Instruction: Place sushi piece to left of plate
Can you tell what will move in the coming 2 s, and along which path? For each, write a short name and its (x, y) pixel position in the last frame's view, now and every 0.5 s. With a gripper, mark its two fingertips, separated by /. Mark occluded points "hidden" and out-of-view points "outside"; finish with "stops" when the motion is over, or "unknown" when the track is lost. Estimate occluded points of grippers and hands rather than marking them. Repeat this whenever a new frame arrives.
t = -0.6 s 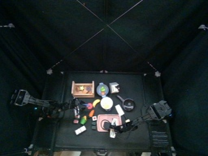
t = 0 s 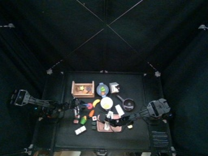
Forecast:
robot's right gripper: (100, 122)/(102, 117) (96, 116)/(98, 111) (94, 115)/(96, 111) stops

